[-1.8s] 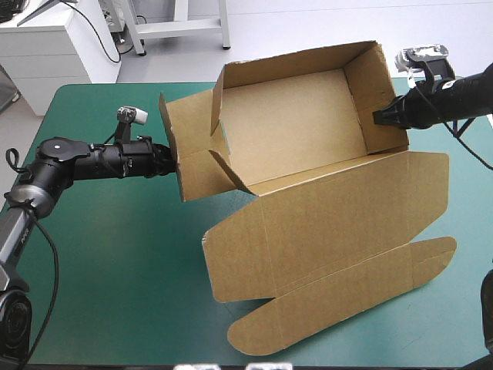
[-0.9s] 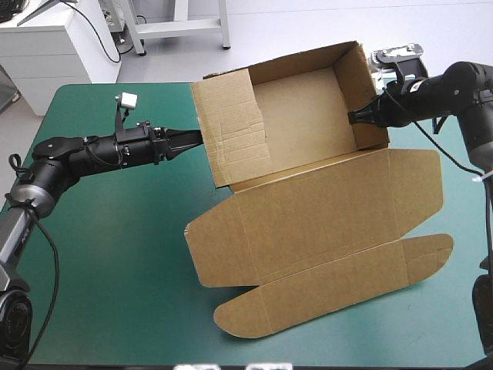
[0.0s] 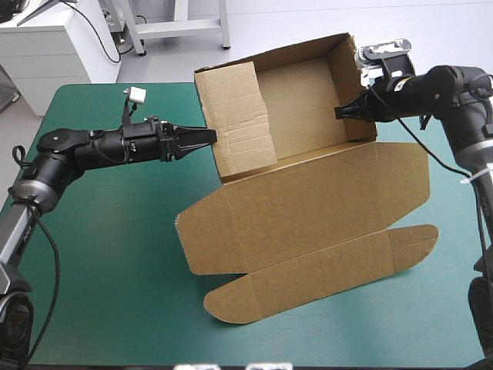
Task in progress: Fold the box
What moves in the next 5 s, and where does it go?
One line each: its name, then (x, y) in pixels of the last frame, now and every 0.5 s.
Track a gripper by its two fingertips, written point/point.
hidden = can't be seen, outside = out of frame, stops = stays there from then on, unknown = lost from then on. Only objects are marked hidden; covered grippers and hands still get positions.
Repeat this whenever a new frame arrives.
brown cardboard box: (304, 178) (294, 169) (293, 168) (292, 167) (293, 193) (295, 218) (295, 239) stops
left gripper: (216, 133)/(216, 140) (220, 118)/(220, 125) (223, 116)/(218, 121) (226, 114)/(217, 117) (232, 130)/(218, 138) (239, 147)/(219, 159) (244, 160)/(220, 175) (241, 158)/(218, 173) (219, 156)/(202, 166) (196, 154)/(186, 160) (170, 201)/(163, 204)
right gripper: (335, 113)/(346, 116) (328, 108)/(339, 111) (329, 108)/(340, 111) (330, 107)/(341, 110) (326, 124)/(341, 131) (321, 141)/(341, 152) (316, 156)/(341, 170) (312, 160)/(339, 171) (317, 153)/(338, 164) (322, 146)/(336, 157) (323, 144)/(335, 155)

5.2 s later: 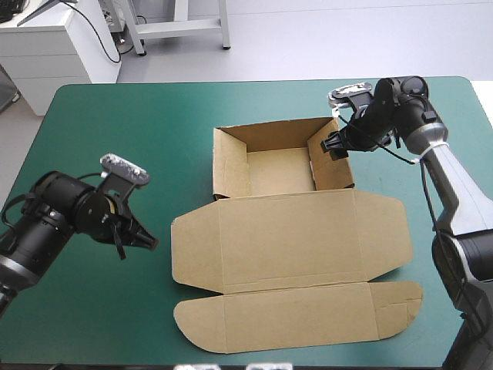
brown cardboard box: (293, 240) (293, 240) (302, 243) (347, 219) (407, 203) (421, 203) stops
left gripper: (157, 243)/(150, 245) (152, 288)/(146, 289) (154, 287)/(148, 289) (152, 288)/(147, 289) (154, 287)/(148, 289) (155, 284)/(149, 286) (155, 284)/(149, 285) (159, 277)/(153, 278) (162, 270)/(156, 272) (156, 283)/(150, 284) (148, 313)/(141, 315)
right gripper: (322, 146)/(334, 157) (315, 156)/(328, 169) (314, 158)/(335, 168) (354, 132)/(378, 140) (441, 123)/(467, 139) (463, 126)/(486, 144) (467, 121)/(480, 140) (433, 135)/(441, 146) (391, 162)/(399, 165) (389, 240)/(397, 241) (384, 316)/(392, 315)

